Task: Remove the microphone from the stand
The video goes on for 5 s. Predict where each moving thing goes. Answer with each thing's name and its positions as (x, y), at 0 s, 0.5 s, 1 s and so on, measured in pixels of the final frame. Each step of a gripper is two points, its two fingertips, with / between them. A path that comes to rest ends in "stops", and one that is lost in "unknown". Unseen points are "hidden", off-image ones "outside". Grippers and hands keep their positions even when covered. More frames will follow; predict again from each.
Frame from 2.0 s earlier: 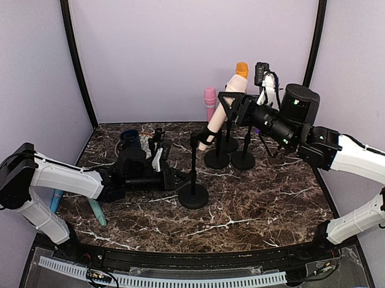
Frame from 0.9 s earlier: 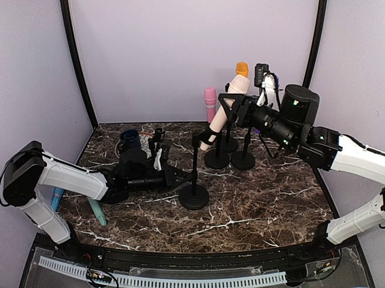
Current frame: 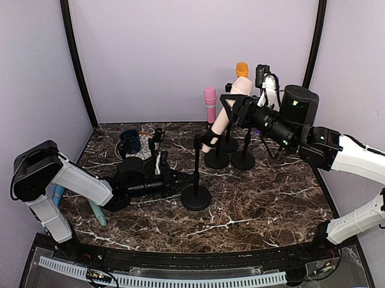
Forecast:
beige microphone: (226, 113) (226, 113) (226, 113) (226, 113) (226, 113) (226, 113) (226, 114) (224, 116) (222, 118) stops
black microphone stand with ring clip: (197, 178) (197, 178) (197, 178) (197, 178) (197, 178) (197, 178) (196, 178) (193, 179) (190, 181) (189, 182) (188, 182)
robot's left gripper: (192, 181)/(192, 179) (175, 176)/(184, 177) (175, 171)/(186, 186) (184, 170)/(193, 187) (190, 173)/(196, 186) (189, 173)/(193, 181) (188, 174)/(192, 181) (185, 177)/(191, 183) (183, 180)/(189, 185) (183, 182)/(188, 186) (181, 184)/(187, 187)

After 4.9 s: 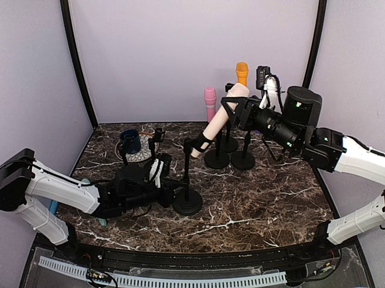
beige microphone: (220, 119) (220, 119) (220, 119) (220, 119) (220, 118) (220, 119) (217, 121) (215, 122) (212, 126) (208, 133) (206, 137)
black microphone stand with ring clip: (188, 182) (187, 183) (187, 183) (186, 183) (186, 181) (185, 182) (184, 184) (183, 185) (183, 187) (183, 191) (184, 193)
robot's left gripper: (182, 184)/(187, 187) (172, 177)/(185, 189) (174, 175)/(181, 186) (174, 176)/(182, 188) (178, 179)/(182, 183) (179, 180)/(181, 182) (177, 185)/(179, 186) (176, 188)/(177, 187) (177, 188)/(178, 187) (174, 188)/(177, 188) (165, 172)/(175, 179)
robot's right gripper: (223, 100)/(237, 101) (223, 100)/(237, 101) (223, 100)/(237, 101) (223, 100)/(237, 101) (223, 100)/(237, 101) (223, 100)/(237, 101) (221, 102)/(232, 103) (218, 103)/(230, 103) (214, 105)/(225, 104) (208, 116)/(220, 113) (205, 121)/(216, 119)

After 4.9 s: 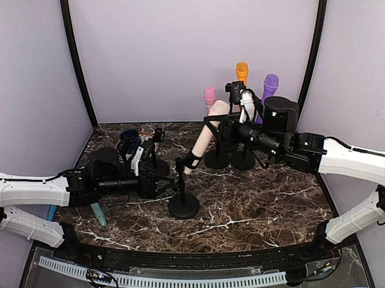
beige microphone: (206, 136) (205, 144) (204, 147) (206, 147) (209, 149) (211, 150) (212, 150) (213, 150) (215, 150) (218, 149) (219, 148)
robot's left gripper: (165, 176)/(174, 182) (174, 167)/(185, 177) (179, 166)/(187, 174) (182, 173)/(186, 178) (185, 174)/(188, 179) (186, 174)/(189, 179) (186, 174)/(189, 179) (187, 174)/(189, 179) (188, 173)/(191, 179) (191, 172)/(194, 178) (192, 173)/(195, 178)
robot's right gripper: (206, 120)/(217, 117) (204, 128)/(215, 125) (203, 133)/(215, 130) (203, 133)/(215, 130) (206, 135)/(223, 132) (218, 136)/(237, 136) (214, 131)/(232, 134) (208, 133)/(218, 134) (210, 135)/(219, 134) (216, 131)/(226, 134) (214, 133)/(223, 132)

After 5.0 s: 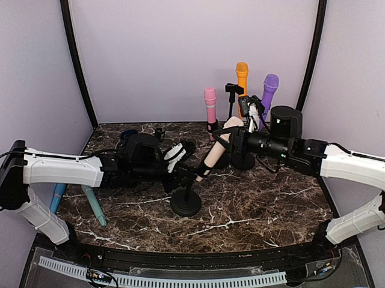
beige microphone: (219, 148) (219, 148) (222, 148) (224, 149) (225, 150) (227, 149) (228, 148) (231, 143) (242, 127) (251, 118) (259, 115)
black microphone stand with ring clip: (188, 194) (188, 194) (188, 194) (191, 196) (191, 196) (192, 196) (192, 196) (192, 196) (192, 195) (190, 191) (182, 165)
robot's left gripper: (192, 173)/(195, 178) (193, 173)/(196, 179) (193, 173)/(196, 178) (194, 174)/(197, 179) (195, 174)/(197, 180) (195, 174)/(198, 180) (195, 174)/(198, 180) (195, 175)/(198, 180) (195, 174)/(198, 180) (190, 171)/(194, 176) (179, 146)/(183, 149)
robot's right gripper: (214, 134)/(223, 132) (216, 133)/(224, 132) (220, 131)/(230, 133) (221, 134)/(229, 134) (222, 135)/(230, 134) (226, 132)/(235, 134) (227, 132)/(237, 134) (227, 132)/(235, 131) (235, 118)/(244, 119) (251, 101)/(261, 104) (256, 98)/(266, 101)

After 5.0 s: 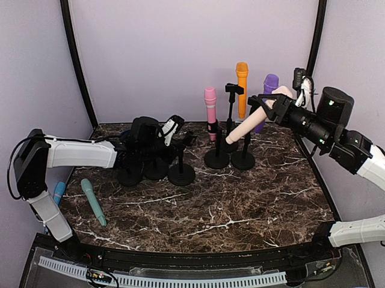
beige microphone: (259, 115) (263, 118) (261, 124) (244, 138) (217, 151) (208, 155) (205, 159) (202, 166) (194, 164) (182, 159) (162, 162)
black microphone stand with ring clip: (182, 163) (181, 154) (181, 148) stops
robot's left gripper: (179, 143)/(183, 147) (178, 133)/(183, 136) (174, 129)/(184, 135) (165, 98)/(179, 108) (196, 156)/(204, 167) (203, 158)/(208, 164) (206, 158)/(209, 162) (204, 162)/(207, 166) (201, 164)/(204, 169) (193, 160)/(197, 164) (160, 158)/(166, 160)
robot's right gripper: (259, 97)/(269, 100) (267, 99)/(276, 103) (263, 105)/(271, 108) (241, 121)/(249, 122) (211, 136)/(217, 134) (199, 141)/(205, 138) (197, 143)/(203, 140) (198, 142)/(206, 139) (196, 143)/(207, 138) (191, 130)/(206, 125) (206, 106)/(225, 107)

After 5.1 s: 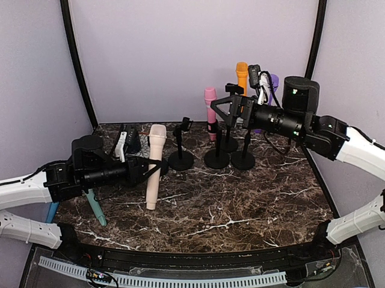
beige microphone: (155, 166) (130, 179) (116, 191) (111, 196) stops
purple microphone: (265, 103) (265, 103) (265, 103) (265, 103) (265, 103) (265, 103) (265, 103) (265, 103) (268, 109) (245, 122) (233, 115)
black microphone stand with side clamp: (247, 139) (247, 139) (247, 139) (247, 139) (247, 139) (247, 139) (247, 139) (248, 140) (251, 149) (224, 172) (211, 169)
robot's left gripper: (154, 163)/(160, 164) (128, 178)/(135, 176) (116, 189)/(121, 185) (107, 195)/(113, 190) (104, 195)/(113, 188) (100, 160)/(114, 152) (92, 132)/(110, 129) (91, 145)/(109, 146) (92, 144)/(110, 146) (127, 139)/(138, 149) (172, 163)/(181, 176)
robot's right gripper: (212, 104)/(232, 107) (233, 108)/(253, 116) (233, 115)/(253, 122) (234, 117)/(254, 125) (237, 118)/(257, 126) (256, 101)/(276, 111) (257, 77)/(279, 84) (260, 84)/(272, 86) (266, 87)/(278, 88) (238, 100)/(247, 99) (213, 86)/(221, 86)

